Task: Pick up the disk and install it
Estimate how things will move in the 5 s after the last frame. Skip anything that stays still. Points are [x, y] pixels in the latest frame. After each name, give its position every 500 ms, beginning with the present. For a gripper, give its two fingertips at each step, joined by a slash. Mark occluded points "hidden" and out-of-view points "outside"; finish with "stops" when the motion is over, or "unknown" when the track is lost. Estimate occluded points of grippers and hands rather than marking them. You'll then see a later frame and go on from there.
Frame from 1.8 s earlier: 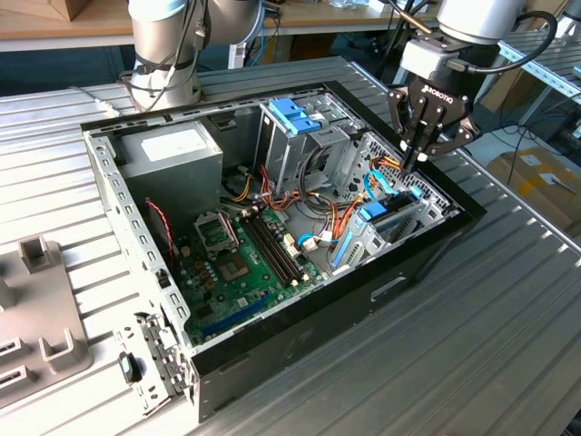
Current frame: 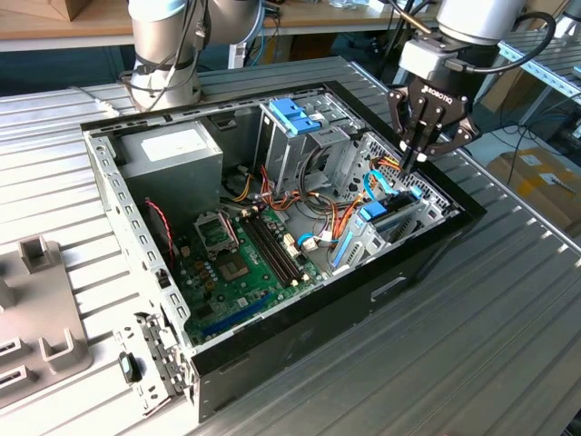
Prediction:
black SATA power connector with colored wires: [402, 175] [402, 177] [403, 179] [403, 180] [403, 182] [402, 184] [400, 186] stops
gripper: [408, 166]/[411, 169] [408, 166]/[411, 169] [408, 167]/[411, 169] [409, 168]/[413, 171] [409, 172]/[413, 175] [407, 175]/[410, 178] [406, 177]/[409, 180] stops

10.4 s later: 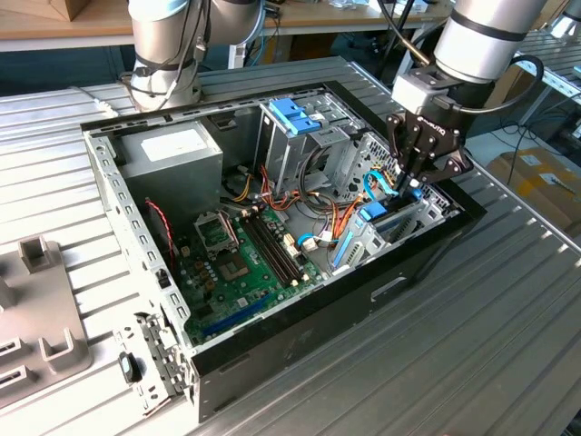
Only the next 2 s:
gripper: [401, 189]/[404, 192] [401, 189]/[404, 192] [398, 187]/[408, 195] [398, 179]/[414, 193] [405, 167]/[422, 182]

